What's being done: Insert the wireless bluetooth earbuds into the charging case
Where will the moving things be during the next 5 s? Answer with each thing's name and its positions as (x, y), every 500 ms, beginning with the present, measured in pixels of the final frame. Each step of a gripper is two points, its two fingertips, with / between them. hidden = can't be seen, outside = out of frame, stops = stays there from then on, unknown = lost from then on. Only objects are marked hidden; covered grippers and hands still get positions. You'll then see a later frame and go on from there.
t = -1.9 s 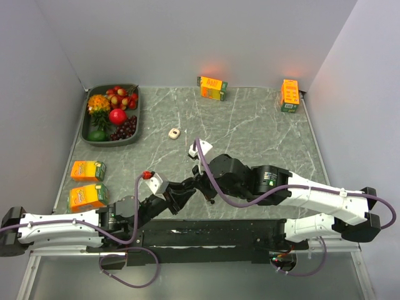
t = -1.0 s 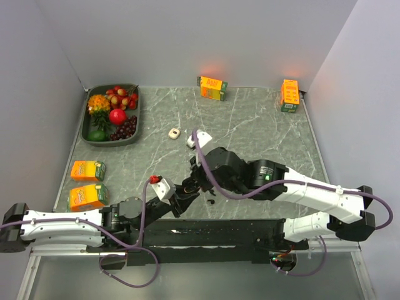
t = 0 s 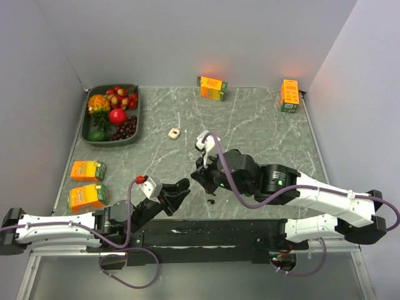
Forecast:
black charging case: (182, 185) (184, 185) (184, 185) (184, 185) (186, 187) (182, 186) (176, 187) (169, 186) stops
robot's left gripper: (186, 185)/(190, 189) (187, 185)/(191, 190) (188, 185)/(192, 190) (188, 183)/(192, 188) (192, 189)/(196, 194) (188, 189)/(192, 194) (183, 190)/(186, 194) (177, 190)/(180, 194) stops
robot's right gripper: (191, 174)/(191, 174) (186, 182)/(186, 182) (185, 187)/(185, 187) (185, 184)/(185, 184) (180, 173)/(180, 173) (200, 147)/(214, 140) (206, 178)/(220, 170) (204, 190)/(215, 184) (207, 193)/(215, 189) stops

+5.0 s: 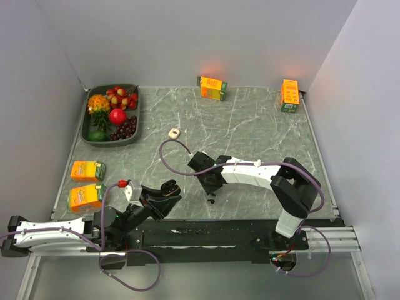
robot's right gripper: (209, 191)/(213, 189) (210, 189)/(211, 189) (208, 192)/(215, 188) (208, 193)/(214, 190) (208, 194)/(214, 191) (207, 194)/(214, 190) (207, 193)/(214, 189) (210, 191)/(212, 190) (207, 173)/(210, 172) (203, 156)/(206, 154) (180, 169)/(183, 166)

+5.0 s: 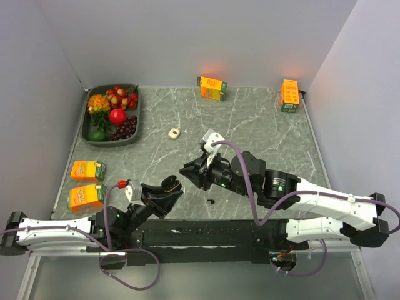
robot's right gripper: (180, 169)/(183, 166) (175, 173)/(177, 170) (174, 181)/(177, 177) stops

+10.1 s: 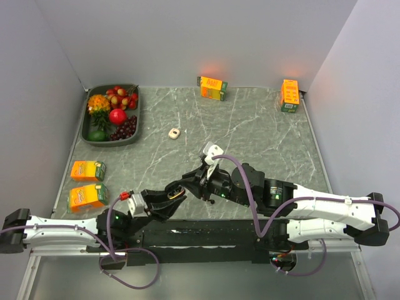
robot's right gripper: (179, 180)/(181, 176) (177, 185)/(179, 181) (178, 188)/(180, 184) (179, 189)/(181, 185) (179, 188)/(181, 184) (179, 188)/(181, 184) (180, 188)/(181, 184) (179, 189)/(182, 184) (179, 191)/(184, 183) (185, 184)/(185, 183) (183, 185)/(183, 185)

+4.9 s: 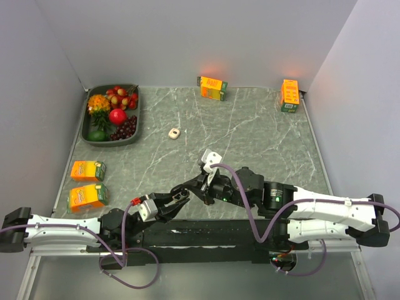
robot's right gripper: (183, 184)/(183, 184) (182, 187)/(182, 187) (182, 188)/(183, 185) (180, 189)/(182, 183) (179, 193)/(183, 186) (180, 193)/(184, 186) (180, 191)/(181, 189) (181, 190)/(182, 188) (186, 188)/(186, 186) (187, 188)/(189, 185) (184, 185)/(185, 183)

